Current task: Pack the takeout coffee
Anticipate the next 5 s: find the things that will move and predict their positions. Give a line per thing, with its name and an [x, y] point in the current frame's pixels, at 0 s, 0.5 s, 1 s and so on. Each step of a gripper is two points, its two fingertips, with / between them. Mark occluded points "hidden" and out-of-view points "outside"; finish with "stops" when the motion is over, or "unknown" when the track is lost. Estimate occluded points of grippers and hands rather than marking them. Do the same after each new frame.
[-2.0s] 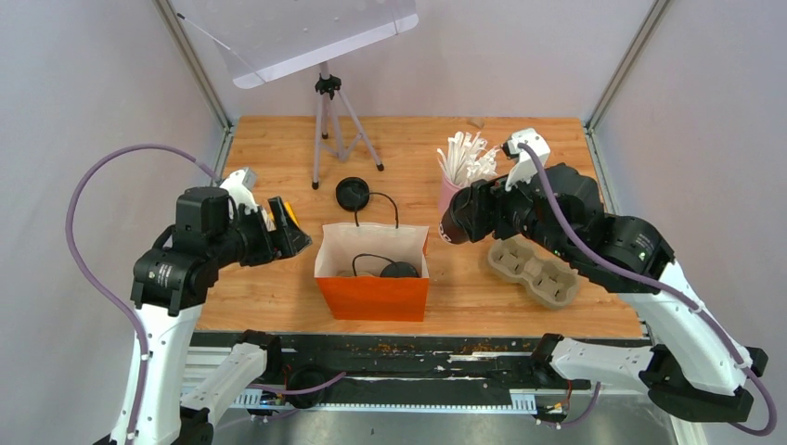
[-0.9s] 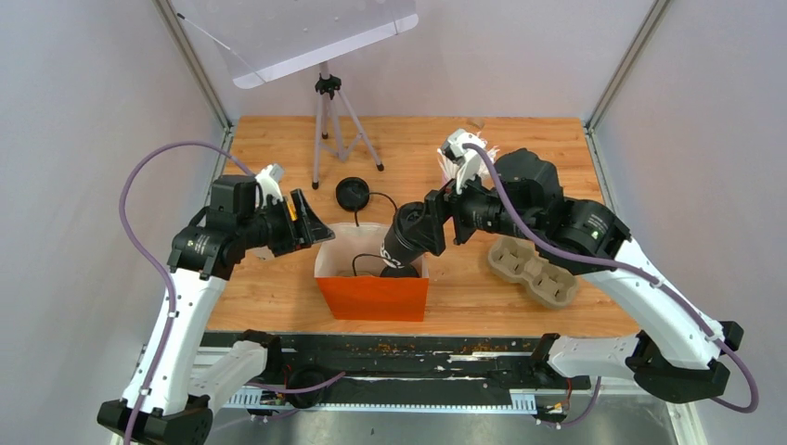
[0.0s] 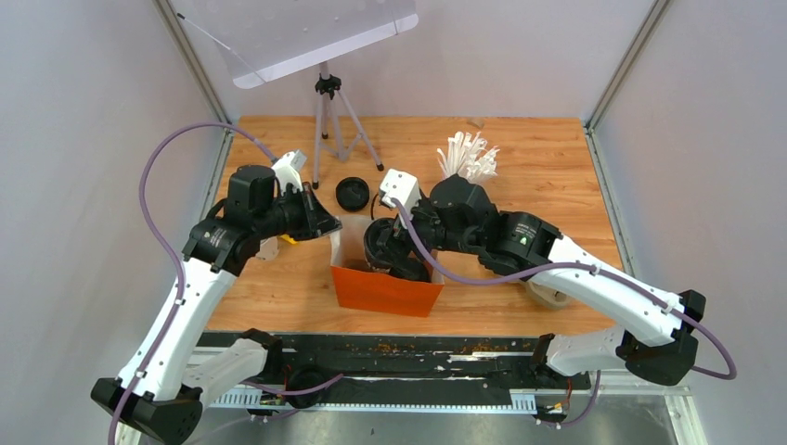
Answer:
orange paper bag: [385, 267] [384, 273] [382, 279] [382, 281] [383, 278] [385, 274] [386, 275] [389, 277] [399, 283] stops
robot's left gripper: [340, 224]/[340, 224] [348, 218]/[348, 218] [322, 218]/[340, 223] [313, 258]/[332, 263] [327, 263]/[327, 263] [335, 240]/[335, 240] [330, 238]/[332, 239] [317, 254]/[333, 261] [324, 262]/[340, 271] [337, 261]/[350, 270] [355, 271]/[355, 271]
robot's right gripper: [377, 254]/[395, 220] [374, 265]/[387, 228] [371, 286]/[381, 249] [365, 306]/[376, 269] [365, 303]/[376, 266] [371, 283]/[381, 247] [376, 272]/[383, 237] [380, 291]/[385, 255] [387, 303]/[391, 267] [388, 303]/[393, 267] [394, 305]/[399, 269]

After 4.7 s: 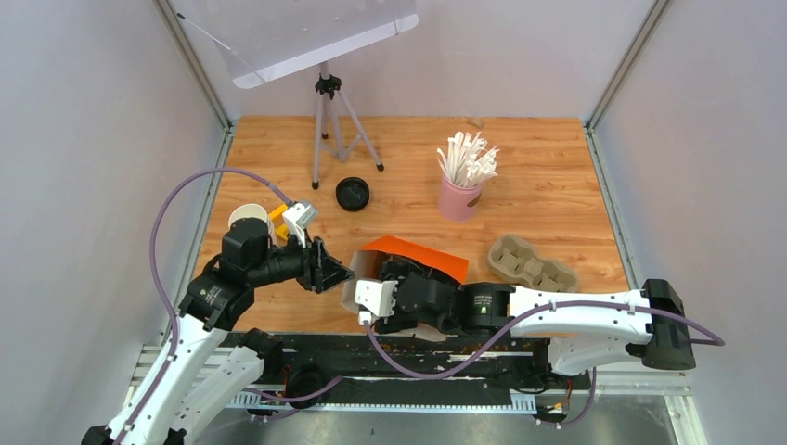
orange paper bag: [405, 284] [403, 283] [393, 283] [387, 284] [386, 284] [388, 282] [390, 281] [390, 279] [390, 279] [391, 278] [394, 273]
robot's left gripper: [342, 264]/[353, 273] [354, 280]/[354, 280] [336, 282]/[336, 282] stops
robot's right gripper: [390, 304]/[395, 268] [394, 305]/[400, 269] [381, 306]/[385, 270] [366, 302]/[371, 267] [369, 296]/[373, 262] [371, 296]/[373, 263] [373, 292]/[375, 260] [374, 290]/[377, 258] stops

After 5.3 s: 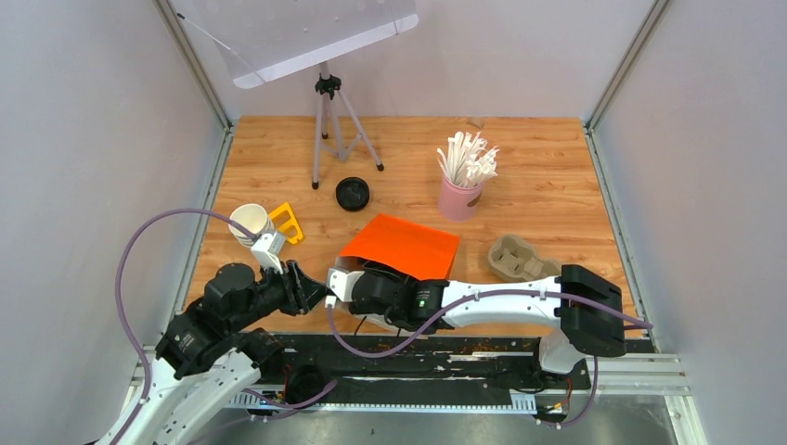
robot's left gripper: [322, 286]/[332, 287] [327, 281]/[338, 285] [336, 279]/[346, 283] [345, 282]/[345, 282] stops

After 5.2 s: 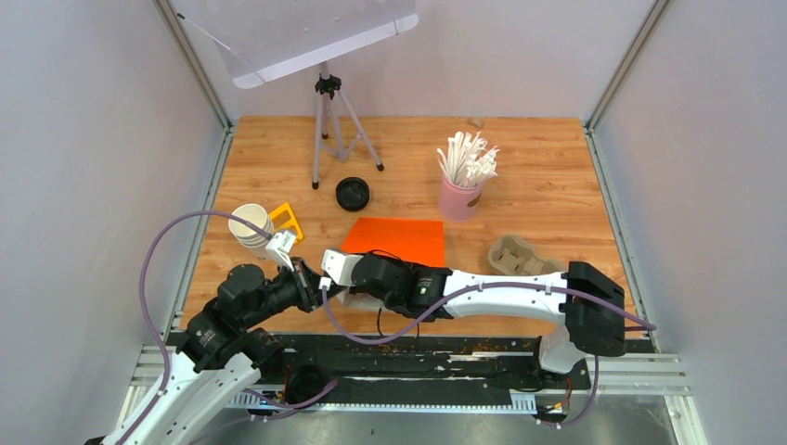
orange paper bag: [391, 264] [391, 262] [389, 259] [386, 256] [381, 252] [373, 246] [372, 241] [371, 240] [361, 231] [358, 226] [354, 222]
black lidded coffee cup: hidden hidden hidden hidden hidden [391, 242] [390, 238] [389, 237] [379, 227] [375, 223] [372, 222]
robot's left gripper: [344, 284]/[344, 284] [344, 283]/[344, 283] [343, 281]/[343, 281] [342, 274]/[342, 274] [340, 270]/[340, 270] [334, 259]/[334, 259] [332, 255]/[332, 255] [331, 254]/[331, 254] [324, 250]/[324, 250] [319, 249]/[322, 247] [314, 242]/[323, 236]
robot's right gripper: [369, 262]/[372, 256] [366, 256]/[369, 249] [364, 254]/[367, 248] [370, 253]/[374, 246] [375, 254]/[380, 244] [382, 227]/[390, 216] [403, 187]/[416, 176] [425, 176]/[442, 165] [435, 173]/[452, 163] [433, 182]/[453, 171] [433, 186]/[455, 174]

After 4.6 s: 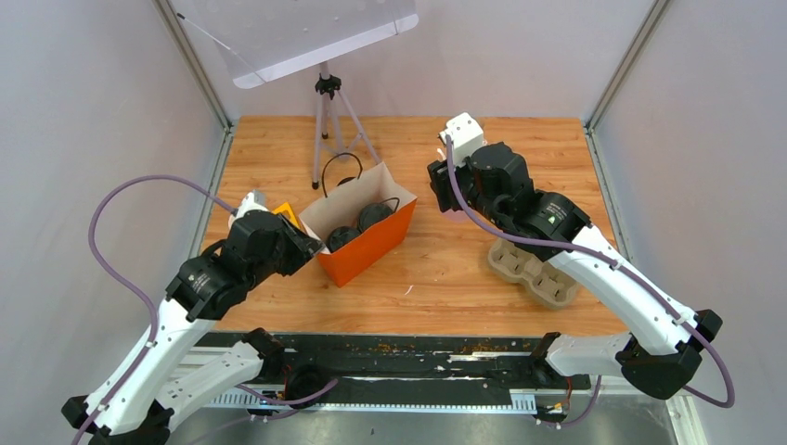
white wrapped straw: hidden hidden hidden hidden hidden hidden [457, 166] [458, 144] [438, 128] [371, 159] [346, 203]
robot's left gripper: [318, 248]/[322, 244] [312, 242]/[324, 234] [298, 219]/[324, 211] [263, 233]/[300, 227] [260, 238]/[297, 232] [261, 240]/[298, 232] [258, 241]/[295, 233] [259, 234]/[296, 228] [264, 229]/[301, 225] [262, 231]/[298, 227] [260, 234]/[295, 230]
robot's right gripper: [433, 184]/[454, 172] [431, 187]/[456, 174] [442, 176]/[467, 167] [429, 159]/[445, 150] [434, 160]/[443, 155] [437, 160]/[443, 156] [443, 153]/[444, 152] [463, 108]/[465, 107] [460, 88]/[462, 87] [390, 119]/[391, 119] [345, 171]/[349, 170]

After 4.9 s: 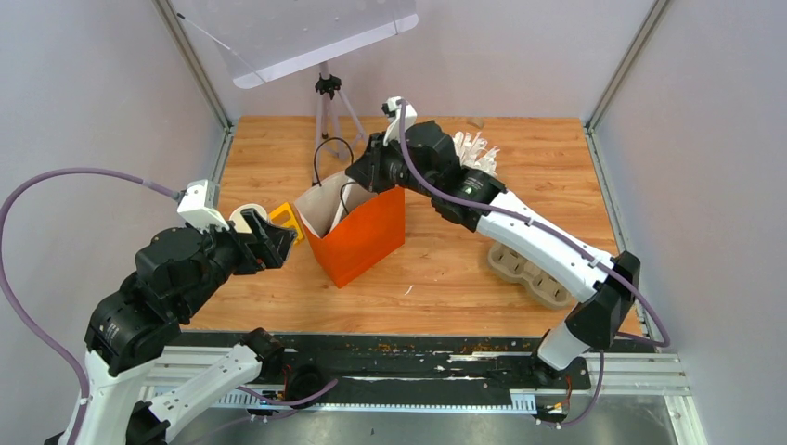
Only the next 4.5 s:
white wrapped straw: [455, 167] [455, 167] [455, 167] hidden hidden [453, 161] [456, 146] [449, 135] [373, 178] [366, 201]
robot's right gripper: [348, 169]/[350, 168] [377, 149]/[398, 143] [426, 148]/[439, 140] [429, 161]/[442, 151] [435, 160]/[442, 155] [442, 147]/[443, 146] [461, 107]/[463, 105] [482, 90]/[485, 89] [403, 127]/[405, 127] [357, 166]/[377, 168]

